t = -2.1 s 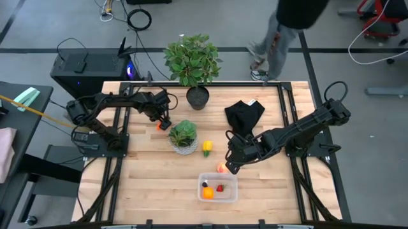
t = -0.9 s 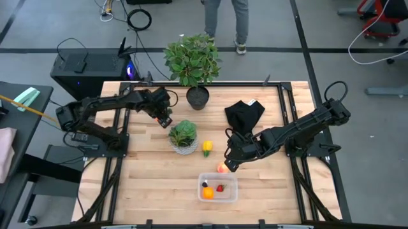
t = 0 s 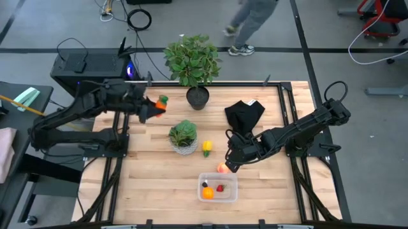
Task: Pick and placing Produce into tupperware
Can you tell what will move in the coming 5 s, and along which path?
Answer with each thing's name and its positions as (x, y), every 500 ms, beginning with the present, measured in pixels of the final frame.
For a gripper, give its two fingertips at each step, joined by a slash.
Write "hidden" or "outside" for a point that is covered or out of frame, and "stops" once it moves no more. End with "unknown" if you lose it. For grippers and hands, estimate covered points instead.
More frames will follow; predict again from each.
orange toy carrot: (161, 106) (188, 135) (205, 160) (207, 169) (213, 169) (217, 175) (215, 177) (212, 179) (213, 181) stops
red strawberry: (221, 188) (221, 188) (221, 188) (221, 188) (221, 188) (221, 188) (221, 188) (221, 188) (223, 189) (229, 191) (228, 191)
robot's left gripper: (164, 108)/(166, 112) (194, 137)/(193, 143) (208, 162)/(208, 168) (211, 171)/(211, 178) (217, 166)/(216, 174) (220, 174)/(219, 182) (215, 176)/(215, 184) (213, 179)/(213, 187) (214, 179)/(213, 188) (215, 176)/(214, 185) (219, 169)/(218, 179)
robot's right gripper: (227, 156)/(232, 150) (240, 152)/(245, 146) (249, 144)/(254, 138) (249, 140)/(254, 135) (248, 140)/(254, 135) (248, 140)/(254, 135) (248, 140)/(254, 135) (248, 140)/(254, 135) (247, 141)/(253, 135) (247, 141)/(253, 136) (242, 147)/(247, 141)

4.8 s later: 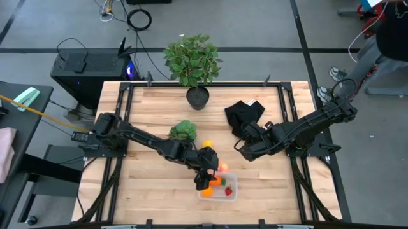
robot's left gripper: (218, 171)/(217, 180) (219, 156)/(218, 166) (198, 131)/(199, 141) (167, 110)/(170, 118) (159, 113)/(161, 121) (151, 113)/(154, 123) stops
robot's right gripper: (247, 142)/(252, 137) (239, 160)/(243, 154) (228, 147)/(232, 142) (215, 147)/(219, 142) (220, 152)/(220, 144) (209, 147)/(211, 138) (205, 150)/(210, 137) (212, 142)/(208, 128) (234, 143)/(230, 130) (247, 147)/(244, 136) (238, 150)/(233, 140)

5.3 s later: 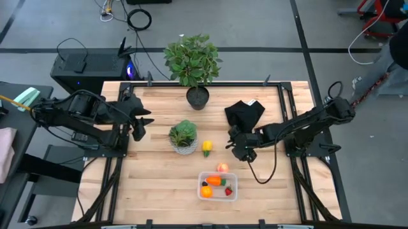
yellow toy corn: (207, 148) (207, 148) (207, 148) (207, 148) (207, 148) (207, 148) (207, 148) (203, 148) (202, 150) (202, 151) (203, 156)
robot's right gripper: (234, 150)/(228, 142) (218, 147)/(211, 139) (217, 149)/(209, 140) (217, 150)/(208, 141) (216, 149)/(207, 140) (216, 149)/(207, 140) (217, 149)/(208, 139) (209, 147)/(201, 137) (210, 153)/(203, 143) (207, 155)/(201, 146) (209, 157)/(204, 148)

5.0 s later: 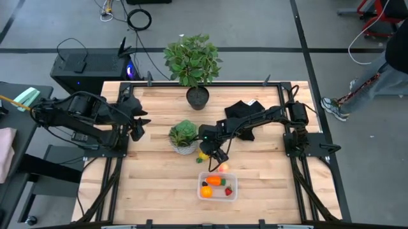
yellow toy corn: (203, 156) (202, 156) (201, 160) (196, 168) stops
robot's left gripper: (147, 113)/(151, 120) (147, 113)/(151, 120) (147, 113)/(151, 120) (147, 113)/(151, 120) (147, 117)/(150, 124) (143, 126)/(146, 133) stops
robot's right gripper: (209, 157)/(204, 148) (208, 158)/(204, 150) (208, 160)/(204, 152) (211, 159)/(208, 153) (218, 154)/(215, 147) (233, 157)/(231, 150) (228, 167)/(222, 156) (231, 166)/(220, 156) (231, 171)/(218, 162) (230, 174)/(217, 165) (227, 174)/(217, 166)

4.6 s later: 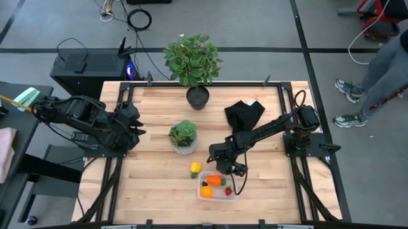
pink peach: hidden hidden hidden hidden (215, 180) (221, 189) (217, 190) stops
robot's left gripper: (143, 125)/(145, 132) (142, 125)/(145, 132) (142, 125)/(145, 132) (142, 125)/(145, 132) (142, 125)/(144, 132) (142, 125)/(144, 132) (142, 125)/(144, 132) (142, 125)/(144, 132) (142, 125)/(144, 132) (142, 125)/(144, 132) (155, 125)/(154, 134)
robot's right gripper: (230, 175)/(218, 165) (227, 174)/(217, 167) (224, 168)/(216, 161) (215, 165)/(209, 156) (220, 192)/(213, 181) (224, 193)/(219, 182) (220, 196)/(215, 185) (220, 196)/(215, 185) (222, 196)/(216, 185) (221, 194)/(216, 181) (238, 182)/(241, 170)

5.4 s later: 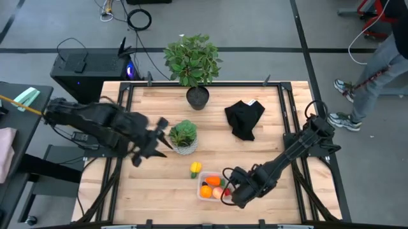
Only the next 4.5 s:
robot's left gripper: (172, 148)/(167, 156) (190, 160)/(183, 165) (202, 154)/(193, 161) (207, 157)/(192, 166) (208, 160)/(193, 168) (203, 162)/(189, 170) stops
robot's right gripper: (240, 193)/(246, 184) (238, 199)/(245, 190) (241, 206)/(247, 195) (238, 207)/(243, 195) (238, 208)/(242, 196) stops

